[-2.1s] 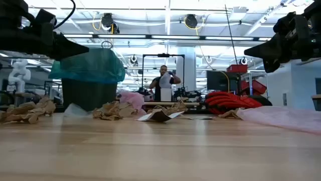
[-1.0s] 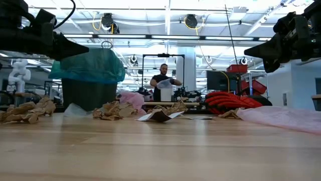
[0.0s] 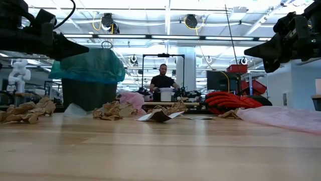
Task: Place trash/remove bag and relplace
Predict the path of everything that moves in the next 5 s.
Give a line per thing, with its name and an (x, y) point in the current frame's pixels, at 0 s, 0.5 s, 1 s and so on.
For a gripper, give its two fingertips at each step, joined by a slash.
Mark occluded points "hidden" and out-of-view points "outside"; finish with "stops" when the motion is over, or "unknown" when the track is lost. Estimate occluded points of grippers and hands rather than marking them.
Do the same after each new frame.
robot's left gripper: (90, 52)/(90, 52) (90, 52)/(90, 52) (90, 52)/(90, 52) (90, 52)/(90, 52) (90, 52)/(90, 52) (90, 52)/(90, 52) (90, 51)/(90, 51) (85, 11)/(85, 11) (120, 52)/(120, 52) (122, 88)/(122, 88) (122, 110)/(123, 113)

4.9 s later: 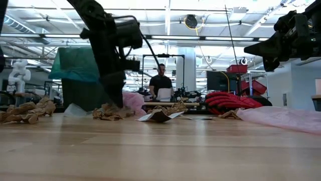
crumpled brown paper: (119, 110) (129, 76) (127, 47) hidden hidden hidden hidden hidden hidden hidden hidden
crumpled brown paper: (45, 107) (45, 107) (45, 107) (45, 107) (45, 107) (45, 107) (45, 107) (45, 107) (47, 107) (59, 106) (95, 54)
robot's left gripper: (120, 105)/(122, 107) (141, 92)/(141, 92) (115, 38)/(115, 38) (100, 43)/(101, 44) (102, 40)/(105, 45) (106, 41)/(106, 41) (58, 76)/(58, 76) (43, 90)/(44, 92) (41, 103)/(46, 111) (51, 110)/(51, 111) (100, 55)/(100, 55)

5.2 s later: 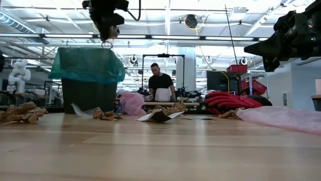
crumpled brown paper: (109, 33) (104, 43) hidden hidden hidden hidden hidden hidden hidden hidden hidden
translucent white plastic sheet: (84, 112) (84, 112) (84, 112) (84, 112) (84, 112) (84, 112) (84, 112) (84, 112) (84, 112) (97, 103) (112, 93)
robot's left gripper: (105, 38)/(105, 38) (100, 50)/(101, 50) (100, 49)/(104, 52) (111, 38)/(111, 38) (99, 54)/(99, 54) (93, 84)/(93, 84) (94, 83)/(92, 85) (92, 100)/(89, 103) (89, 115)/(85, 118) (90, 116)/(90, 116) (119, 72)/(119, 72)

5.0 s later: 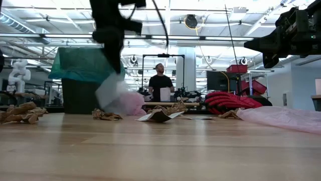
translucent white plastic sheet: (112, 93) (113, 38) (95, 45) hidden hidden hidden hidden hidden hidden hidden hidden
crumpled pink plastic wrap: (130, 104) (130, 104) (130, 104) (130, 104) (130, 104) (131, 104) (131, 105) (127, 91) (114, 54) (103, 24) hidden
robot's left gripper: (119, 72)/(119, 72) (114, 22)/(114, 22) (97, 38)/(97, 38) (96, 50)/(98, 52) (113, 35)/(117, 37) (134, 65)/(137, 67) (133, 94)/(134, 98) (133, 111)/(133, 113) (137, 56)/(137, 56) (101, 30)/(101, 30) (98, 64)/(98, 64)

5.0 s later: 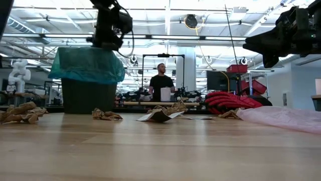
twisted brown paper strip: (167, 108) (167, 108) (167, 108) (167, 108) (167, 108) (167, 108) (167, 108) (167, 108) (167, 108) (167, 108) (172, 103)
robot's left gripper: (98, 64)/(98, 64) (103, 68)/(104, 69) (98, 50)/(101, 52) (93, 62)/(95, 64) (93, 68)/(93, 68) (88, 77)/(88, 77) (95, 53)/(95, 53) (140, 43)/(140, 43) (163, 80)/(165, 80) (178, 85)/(181, 86) (177, 106)/(180, 108)

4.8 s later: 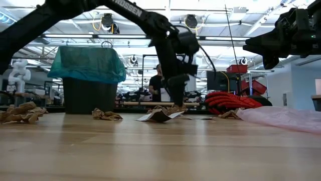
twisted brown paper strip: (168, 108) (177, 96) (156, 79) (128, 60) (105, 46) hidden hidden hidden hidden hidden hidden
black trash bin with green bag: (88, 80) (88, 80) (88, 80) (88, 80) (88, 80) (88, 80) (88, 80) (89, 77) (100, 78) (103, 78) (103, 78)
robot's left gripper: (177, 103)/(180, 105) (183, 89)/(183, 89) (155, 36)/(155, 36) (117, 25)/(117, 25) (102, 47)/(102, 47) (100, 46)/(101, 48) (103, 51)/(103, 51) (117, 61)/(117, 61) (126, 56)/(126, 56) (125, 20)/(125, 20) (117, 6)/(117, 6)
robot's right gripper: (245, 42)/(243, 48) (245, 43)/(243, 48) (245, 43)/(243, 49) (245, 43)/(243, 49) (245, 44)/(243, 49) (243, 40)/(241, 46) (212, 41)/(212, 44) (199, 38)/(198, 42) (202, 40)/(200, 45) (189, 58)/(189, 62) (174, 102)/(176, 103)

